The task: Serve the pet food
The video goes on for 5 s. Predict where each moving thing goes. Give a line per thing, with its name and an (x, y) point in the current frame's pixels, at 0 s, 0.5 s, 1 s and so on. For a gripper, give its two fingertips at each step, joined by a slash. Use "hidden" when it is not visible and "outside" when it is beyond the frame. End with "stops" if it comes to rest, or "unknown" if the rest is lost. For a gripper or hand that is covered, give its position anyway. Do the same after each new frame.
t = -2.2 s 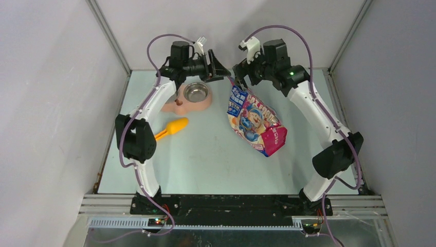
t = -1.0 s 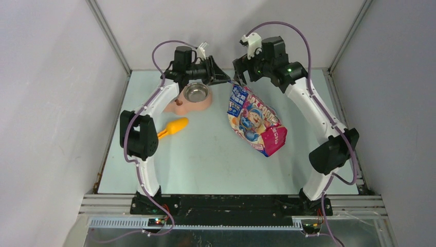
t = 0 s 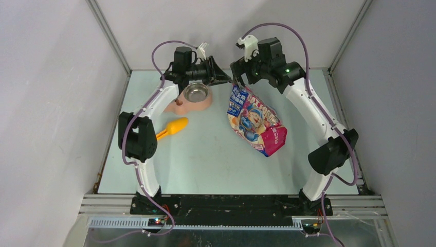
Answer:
robot's left gripper: (228, 82)/(231, 79) (229, 82)/(232, 80) (229, 82)/(232, 80) (230, 82)/(233, 80) (226, 81)/(231, 77) (225, 81)/(230, 78) (222, 79)/(227, 77) (214, 73)/(218, 71) (215, 74)/(219, 71) (221, 65)/(227, 62) (230, 72)/(236, 69)
robot's right gripper: (234, 82)/(250, 70) (236, 81)/(253, 70) (236, 83)/(252, 71) (237, 82)/(254, 69) (237, 83)/(253, 70) (237, 83)/(249, 74) (235, 81)/(246, 74) (237, 80)/(237, 80) (248, 74)/(248, 74) (242, 76)/(250, 74) (245, 81)/(256, 77)

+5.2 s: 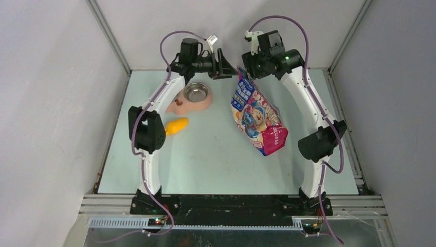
robot's left gripper: (233, 76)/(238, 74) (235, 78)/(241, 75) (238, 78)/(244, 76) (237, 76)/(243, 75) (237, 73)/(244, 72) (239, 77)/(243, 77) (241, 80)/(242, 80) (241, 80)/(241, 80) (238, 79)/(238, 79) (236, 77)/(236, 77) (228, 67)/(228, 67)
robot's right gripper: (247, 77)/(258, 72) (248, 79)/(260, 73) (249, 80)/(262, 73) (247, 84)/(260, 77) (248, 88)/(261, 81) (249, 89)/(262, 82) (247, 92)/(259, 85) (251, 94)/(265, 86) (258, 105)/(272, 96) (262, 106)/(276, 96) (279, 116)/(293, 105)

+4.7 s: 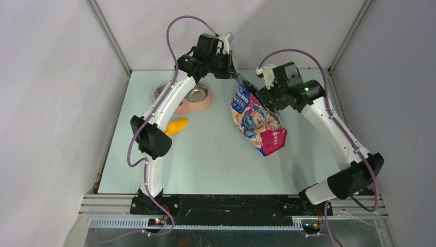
robot's left gripper: (236, 75)/(236, 75) (221, 61)/(222, 61) (218, 60)/(233, 69) (229, 82)/(235, 105) (252, 97)/(249, 121) (260, 96)/(255, 118) (258, 100)/(254, 113) (257, 105)/(257, 106) (250, 106)/(250, 106) (247, 101)/(247, 101) (255, 82)/(253, 94)
robot's right gripper: (269, 109)/(283, 99) (280, 119)/(294, 108) (268, 107)/(282, 97) (265, 102)/(279, 92) (264, 107)/(278, 97) (265, 106)/(278, 99) (263, 107)/(272, 101) (264, 106)/(270, 103) (274, 94)/(274, 94) (279, 84)/(279, 84) (278, 80)/(278, 80)

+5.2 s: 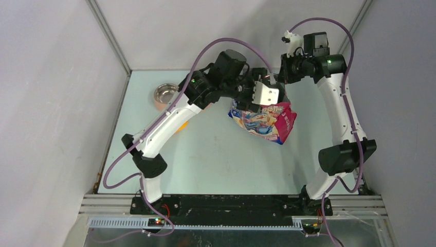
colourful pet food bag: (263, 108) (263, 108) (263, 109) (262, 112) (262, 114) (262, 114) (262, 114) (262, 114) (261, 114) (269, 113) (275, 112)
robot's left gripper: (263, 81)/(260, 103) (277, 97)/(274, 117) (275, 111)/(275, 111) (271, 121)/(271, 121) (279, 93)/(279, 98) (235, 77)/(232, 95) (240, 97)/(230, 108) (235, 106)/(235, 106) (228, 105)/(228, 105) (234, 73)/(229, 84) (183, 79)/(191, 101)
robot's right gripper: (277, 80)/(277, 80) (275, 81)/(275, 81) (276, 83)/(276, 83) (273, 86)/(273, 86) (274, 86)/(274, 86) (276, 86)/(276, 86) (274, 87)/(274, 87) (272, 88)/(272, 88) (272, 86)/(272, 86) (290, 82)/(290, 82) (295, 78)/(298, 78)

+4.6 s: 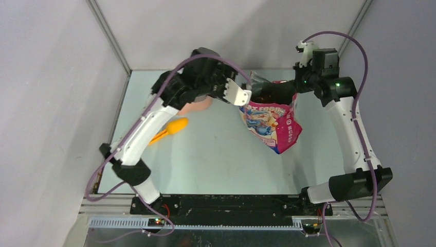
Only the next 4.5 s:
orange plastic scoop: (170, 130) (170, 130) (170, 130) (170, 130) (170, 130) (170, 130) (174, 129) (195, 123) (213, 134) (216, 138)
robot's left gripper: (225, 66)/(221, 83) (176, 96)/(184, 116) (151, 111)/(164, 126) (155, 124)/(166, 137) (158, 125)/(167, 135) (161, 135)/(164, 138) (166, 136)/(167, 138) (196, 133)/(196, 135) (205, 142)/(205, 144) (209, 147)/(208, 148)
robot's right gripper: (295, 83)/(295, 83) (290, 73)/(302, 70) (277, 71)/(296, 61) (249, 111)/(260, 92) (245, 116)/(255, 97) (246, 114)/(257, 96) (246, 115)/(257, 94) (244, 135)/(242, 110) (240, 140)/(236, 118) (234, 133)/(234, 114)

